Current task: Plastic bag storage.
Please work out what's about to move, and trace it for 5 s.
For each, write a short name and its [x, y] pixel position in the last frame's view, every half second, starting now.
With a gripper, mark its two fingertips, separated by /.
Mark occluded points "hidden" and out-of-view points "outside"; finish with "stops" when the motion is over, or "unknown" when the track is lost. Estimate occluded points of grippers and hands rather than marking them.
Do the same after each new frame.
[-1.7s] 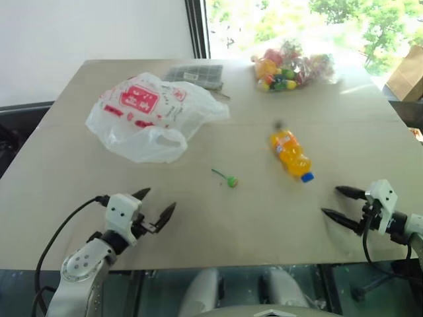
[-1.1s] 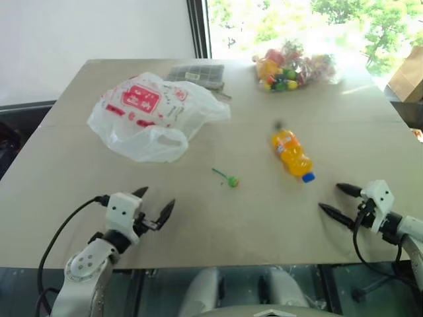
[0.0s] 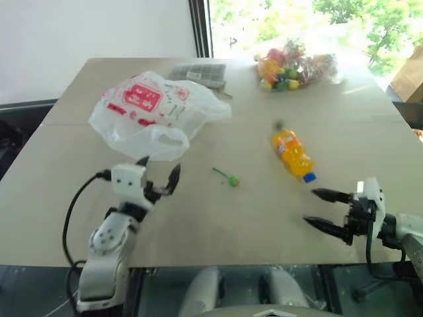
white plastic bag with red print: [155, 118] [155, 116] [156, 115] [160, 120] [166, 128] [171, 137] [171, 141] [169, 144] stops
green lollipop: [229, 179] [229, 179] [229, 179] [228, 178] [225, 171] [221, 164] [212, 154] [202, 137] hidden [224, 168] hidden
left gripper: [149, 156]/[180, 163] [163, 151]/[184, 155] [177, 146]/[188, 147] [190, 148]/[194, 147] [195, 157]/[199, 157] [199, 167]/[203, 166] [203, 168]/[207, 168] [207, 168]/[211, 167] [188, 164]/[192, 163] [183, 173]/[187, 173] [186, 172]/[190, 172]
right gripper: [311, 191]/[303, 218] [294, 177]/[283, 203] [276, 164]/[263, 189] [254, 157]/[240, 181] [241, 158]/[232, 176] [228, 160]/[223, 171] [218, 148]/[209, 159] [210, 127]/[195, 137] [225, 133]/[206, 151] [233, 159]/[219, 180] [222, 167]/[213, 183]

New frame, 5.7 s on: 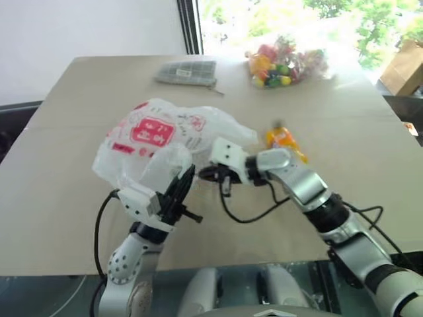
white plastic bag with red print: [167, 145] [167, 145] [169, 144] [172, 143] [171, 143] [170, 143] [167, 143] [172, 138] [169, 136] [168, 138] [169, 133]
orange soda bottle with blue cap: [292, 155] [292, 155] [292, 155] [291, 154] [268, 143] [207, 152] [165, 152] hidden [165, 125] hidden hidden
left gripper: [191, 165]/[195, 164] [194, 169]/[198, 169] [193, 165]/[197, 165] [197, 166]/[201, 166] [198, 165]/[202, 165] [202, 166]/[206, 166] [205, 171]/[209, 172] [203, 172]/[207, 172] [201, 171]/[205, 171] [199, 170]/[203, 170] [191, 149]/[195, 150]
right gripper: [200, 171]/[198, 175] [208, 143]/[202, 159] [277, 129]/[261, 149] [298, 147]/[278, 164] [278, 141]/[259, 160] [217, 148]/[208, 171] [171, 146]/[167, 164] [191, 115]/[185, 138] [237, 101]/[220, 128] [251, 111]/[236, 130] [250, 124]/[247, 128]

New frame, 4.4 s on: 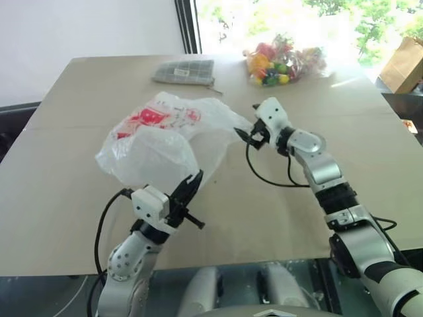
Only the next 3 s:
white plastic bag with red print: [169, 137] [167, 139] [177, 111] [198, 97] [207, 91] [209, 97] [213, 100]
orange soda bottle with blue cap: hidden hidden [171, 122] [206, 139] [228, 149] [232, 150] [235, 152]
left gripper: [199, 170]/[203, 170] [200, 167]/[204, 168] [155, 78]/[161, 79] [113, 29]/[121, 29] [67, 25]/[87, 20] [82, 131]/[112, 129] [127, 213]/[157, 221]
right gripper: [252, 106]/[234, 128] [247, 133]/[244, 137] [260, 87]/[258, 89] [303, 32]/[299, 35] [328, 16]/[324, 25] [319, 105]/[309, 120] [313, 181]/[298, 198]

